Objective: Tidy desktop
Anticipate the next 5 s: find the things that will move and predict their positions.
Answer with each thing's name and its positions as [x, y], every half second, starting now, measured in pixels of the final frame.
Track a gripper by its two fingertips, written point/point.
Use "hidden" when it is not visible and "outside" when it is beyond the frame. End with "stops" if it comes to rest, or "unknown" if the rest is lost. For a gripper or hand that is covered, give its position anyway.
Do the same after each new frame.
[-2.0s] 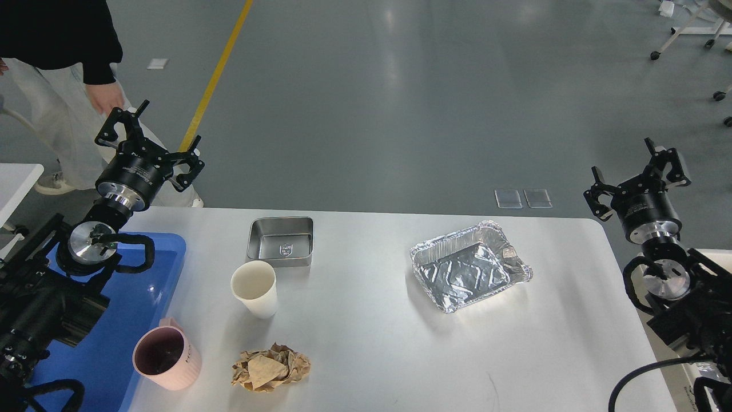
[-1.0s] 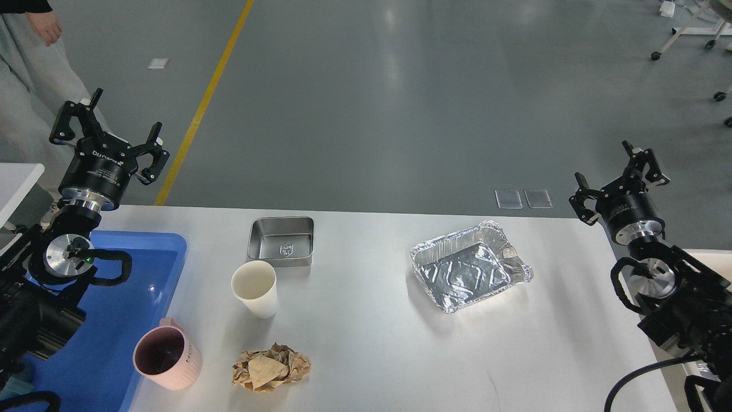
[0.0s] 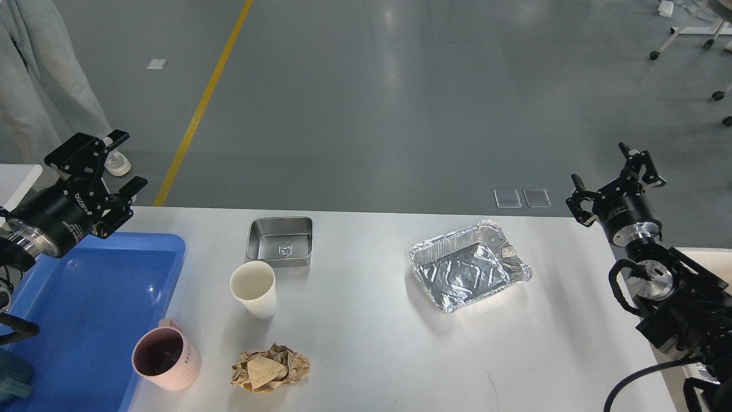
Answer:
pink HOME mug: [167, 356] [167, 356] [167, 356] [167, 356] [167, 356] [168, 356] [172, 367] [168, 352] [148, 300] [101, 232] [50, 236]
robot's left gripper: [126, 137]/[139, 179] [101, 201]/[84, 241] [53, 275]/[11, 304] [18, 289]/outside [121, 314]/[81, 327] [151, 343]/[122, 353] [149, 367]/[144, 369] [147, 372]/[147, 372] [135, 315]/[135, 315] [67, 232]/[67, 232] [6, 246]/[6, 246]
robot's right gripper: [617, 143]/[575, 171] [607, 149]/[566, 178] [589, 156]/[552, 187] [582, 163]/[546, 193] [583, 165]/[546, 195] [583, 169]/[547, 198] [585, 168]/[548, 198] [585, 169]/[549, 199] [585, 167]/[549, 196] [582, 162]/[546, 192] [582, 162]/[545, 191]

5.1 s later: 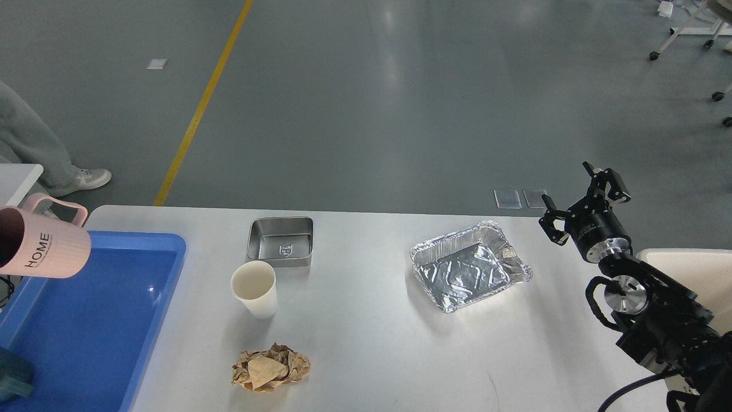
pink HOME mug: [42, 240] [25, 313] [35, 365] [59, 368] [81, 370] stops
robot's left gripper: outside outside outside [51, 377]/[38, 387] [51, 378]/[30, 394] [65, 324]/[44, 348] [19, 250]/[0, 281] outside outside [90, 162]/[78, 196] [187, 173]/[169, 203]
robot's right gripper: [582, 161]/[545, 191] [584, 162]/[547, 191] [586, 167]/[550, 197] [585, 169]/[549, 198] [585, 169]/[548, 199] [584, 169]/[547, 198] [581, 170]/[545, 199] [576, 169]/[540, 198] [576, 170]/[541, 200] [577, 172]/[541, 202] [572, 177]/[538, 208]

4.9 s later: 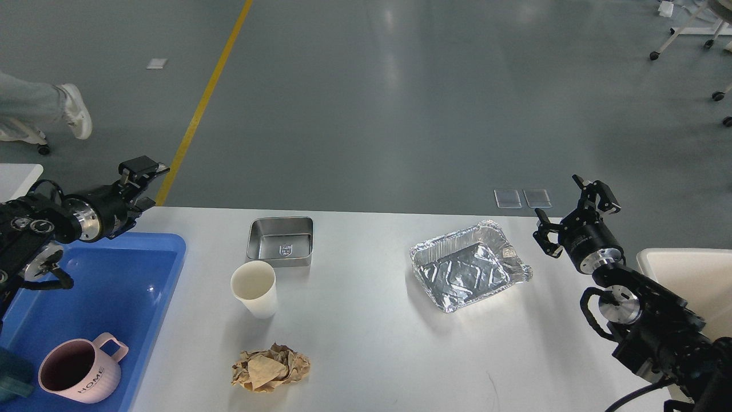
small stainless steel container: [280, 240] [280, 240] [280, 240] [280, 240] [280, 240] [282, 241] [283, 246] [283, 249] [282, 230] [282, 197] [255, 168]
robot's left gripper: [177, 168]/[161, 199] [221, 204]/[196, 225] [248, 218]/[225, 231] [247, 231]/[230, 239] [253, 233]/[237, 238] [257, 238]/[242, 242] [254, 250]/[247, 251] [252, 253]/[251, 253] [252, 229]/[250, 230] [253, 203]/[251, 204] [223, 177]/[221, 179]
robot's right gripper: [572, 176]/[538, 207] [572, 180]/[539, 210] [577, 185]/[544, 216] [584, 193]/[551, 223] [585, 191]/[552, 221] [593, 190]/[560, 220] stops

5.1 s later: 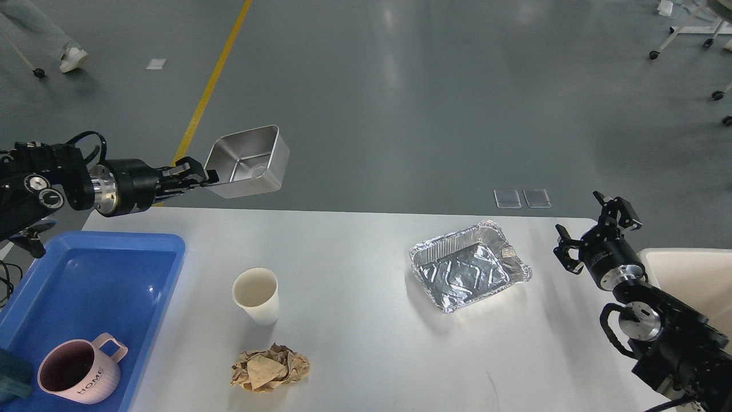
small stainless steel container: [248, 162] [150, 137] [94, 188] [47, 236] [53, 269] [98, 294] stops
robot's left gripper: [203, 167]/[200, 168] [89, 112]/[86, 115] [29, 182]/[26, 185] outside [22, 293]/[19, 297] [63, 312]/[54, 320] [70, 272]/[46, 301] [102, 162]/[99, 200] [118, 89]/[130, 135] [79, 65]/[124, 107] [134, 66]/[187, 95]
robot's right gripper: [592, 191]/[558, 221] [589, 189]/[555, 219] [589, 189]/[556, 220] [590, 193]/[557, 223] [591, 199]/[558, 229] [594, 202]/[561, 232] [592, 201]/[559, 231] [592, 197]/[558, 227] [595, 192]/[561, 223] [608, 183]/[573, 213] [635, 173]/[597, 204]

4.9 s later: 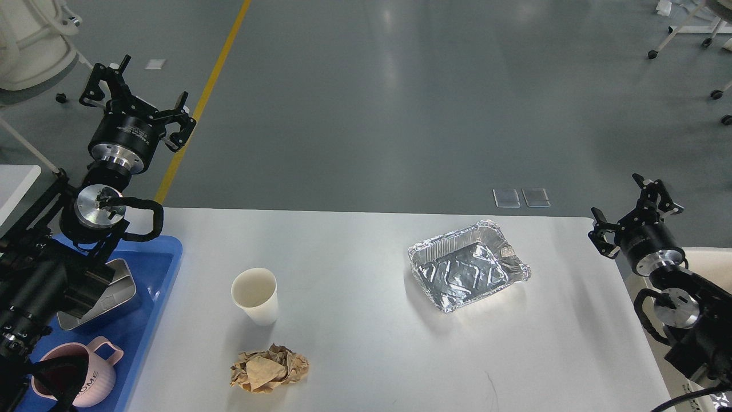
robot's left gripper: [133, 61]/[185, 93] [123, 100]/[178, 123] [86, 94]/[144, 121] [70, 85]/[131, 113] [72, 87]/[132, 115] [73, 92]/[133, 119] [66, 95]/[126, 122] [68, 97]/[128, 125] [75, 99]/[134, 126] stops
robot's right gripper: [632, 173]/[595, 204] [654, 166]/[613, 197] [570, 192]/[554, 232] [566, 194]/[567, 235] [633, 167]/[642, 199] [619, 197]/[646, 205] [545, 229]/[576, 228] [506, 254]/[538, 240] [495, 266]/[527, 249] [499, 272]/[524, 260] [500, 274]/[511, 270]

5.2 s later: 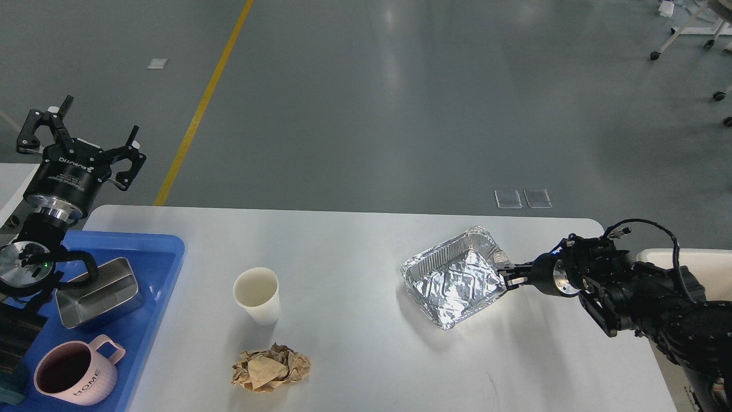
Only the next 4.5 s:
aluminium foil tray: [459, 277] [455, 272] [488, 249] [534, 249] [562, 260] [530, 281] [493, 278] [492, 274] stops
robot's left gripper: [78, 98]/[137, 126] [79, 99]/[137, 127] [79, 100]/[137, 128] [75, 104]/[132, 131] [84, 92]/[139, 123] [100, 73]/[145, 115] [122, 93]/[156, 135] [142, 131]/[140, 172] [99, 162]/[76, 196] [79, 198]/[40, 220]
robot's right gripper: [498, 271]/[504, 269] [497, 269]/[497, 269] [532, 245]/[532, 245] [599, 248]/[599, 248] [603, 275]/[603, 275] [579, 290]/[579, 290] [536, 289]/[536, 289] [541, 283]/[541, 283] stops

